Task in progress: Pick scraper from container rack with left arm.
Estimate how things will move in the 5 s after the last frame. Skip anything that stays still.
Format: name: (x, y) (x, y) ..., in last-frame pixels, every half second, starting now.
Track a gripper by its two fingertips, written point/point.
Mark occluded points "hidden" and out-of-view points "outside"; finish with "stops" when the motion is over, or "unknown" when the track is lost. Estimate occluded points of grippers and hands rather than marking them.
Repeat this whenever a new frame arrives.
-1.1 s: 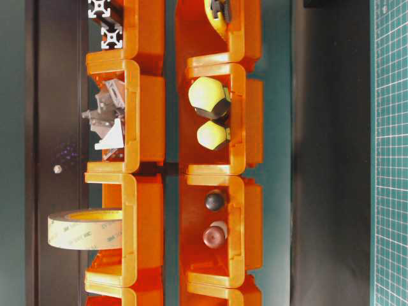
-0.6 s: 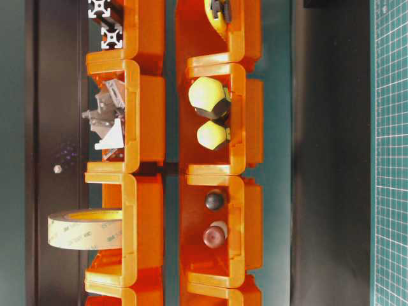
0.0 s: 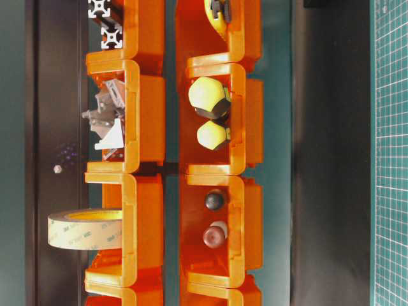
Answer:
metal scraper with wooden handle: hidden hidden hidden hidden hidden hidden hidden hidden (198, 226) (256, 145) (295, 131)
black two-finger robot gripper: outside outside outside outside outside outside outside outside (132, 253)/(153, 269) (204, 159)/(219, 174) (223, 137)/(256, 154)

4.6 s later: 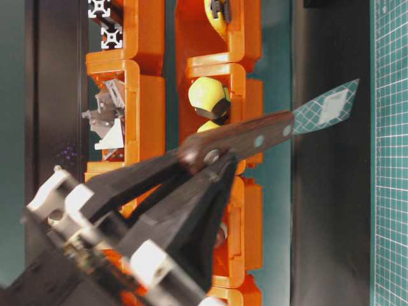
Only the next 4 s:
metal scraper with wooden handle: (268, 129) (301, 131) (336, 130) (373, 122) (402, 117) stops
black two-finger robot gripper: (218, 141)/(232, 155) (224, 136)/(262, 154) (238, 163)/(286, 181) (260, 236)/(301, 250) (278, 293)/(313, 303) outside outside outside outside

